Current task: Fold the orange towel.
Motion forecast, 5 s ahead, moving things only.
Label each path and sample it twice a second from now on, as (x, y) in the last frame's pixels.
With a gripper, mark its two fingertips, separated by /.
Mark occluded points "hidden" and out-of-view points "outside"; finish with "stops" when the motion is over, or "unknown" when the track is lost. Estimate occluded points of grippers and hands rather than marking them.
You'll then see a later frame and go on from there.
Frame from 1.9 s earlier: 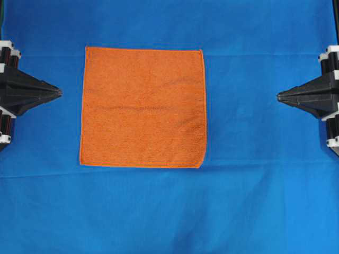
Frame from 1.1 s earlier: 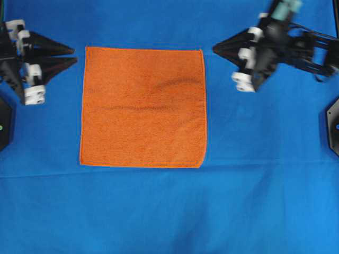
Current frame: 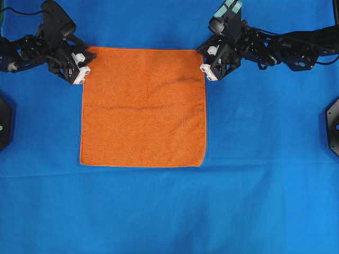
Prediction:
orange towel: (144, 107) (144, 107) (143, 107) (143, 116) (142, 131) (142, 135) stops
robot's left gripper: (89, 45)/(97, 55) (94, 50)/(95, 52) (92, 45)/(94, 47) (94, 68)/(95, 71) (83, 121)/(83, 124) (84, 148)/(84, 150) (88, 140)/(87, 161) (85, 124)/(83, 148) (86, 103)/(89, 126) (89, 101)/(93, 118) (90, 109)/(90, 111)
robot's right gripper: (197, 53)/(202, 46) (195, 55)/(200, 48) (195, 51)/(200, 44) (194, 73)/(198, 64) (202, 129)/(203, 119) (204, 148)/(205, 138) (197, 158)/(200, 134) (194, 143)/(199, 114) (195, 122)/(203, 96) (196, 118)/(203, 98) (196, 115)/(199, 106)

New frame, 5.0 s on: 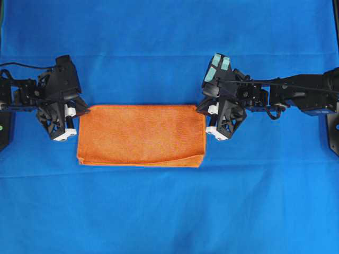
orange towel: (141, 135) (140, 115) (140, 104) (153, 91) (168, 85) (188, 90) (210, 95) (190, 100) (185, 100) (177, 104) (172, 107)
robot's left gripper: (90, 109)/(90, 111) (82, 97)/(82, 100) (75, 95)/(76, 98) (113, 126)/(113, 129) (164, 144)/(164, 147) (201, 149)/(201, 152) (224, 154)/(223, 157) (176, 156)/(175, 159) (175, 154)/(173, 167) (174, 149)/(169, 177) (132, 126)/(127, 156)
robot's right gripper: (196, 115)/(199, 106) (198, 103)/(201, 93) (198, 94)/(201, 84) (186, 42)/(191, 33) (165, 15)/(170, 5) (188, 21)/(193, 12) (206, 29)/(211, 20) (172, 34)/(177, 24) (172, 36)/(179, 21) (171, 39)/(183, 11) (195, 52)/(206, 22)

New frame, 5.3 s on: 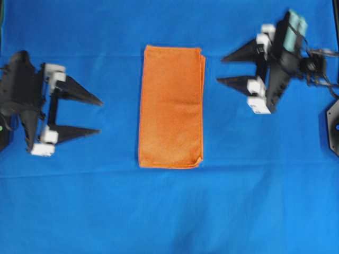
orange towel: (172, 107) (172, 107) (172, 107) (172, 107) (172, 107) (172, 107) (173, 105) (174, 101) (175, 97) (175, 107) (175, 117)
robot's left gripper: (104, 102)/(101, 133) (94, 92)/(93, 121) (105, 64)/(109, 94) (145, 36)/(156, 64) (151, 38)/(162, 59) (158, 51)/(158, 53) (154, 37)/(155, 39) (156, 26)/(157, 29) (154, 50)/(154, 52) (147, 110)/(147, 113) (148, 132)/(148, 135)
robot's right gripper: (215, 86)/(222, 54) (222, 103)/(226, 71) (212, 71)/(222, 42) (199, 57)/(212, 33) (193, 66)/(205, 45) (196, 59)/(201, 52) (197, 49)/(201, 41) (195, 37)/(200, 30) (196, 56)/(201, 48) (200, 106)/(202, 96) (201, 128)/(203, 119)

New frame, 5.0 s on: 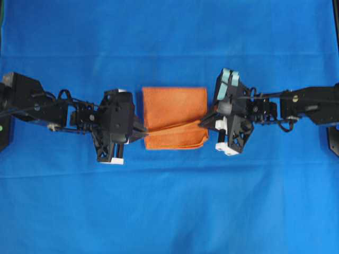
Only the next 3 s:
robot's left gripper: (149, 132)/(148, 135) (150, 124)/(147, 150) (123, 114)/(119, 142) (63, 93)/(59, 125) (47, 86)/(45, 116) stops
robot's right gripper: (201, 128)/(203, 119) (198, 141)/(203, 114) (213, 132)/(215, 100) (266, 115)/(266, 79) (283, 114)/(284, 81) stops

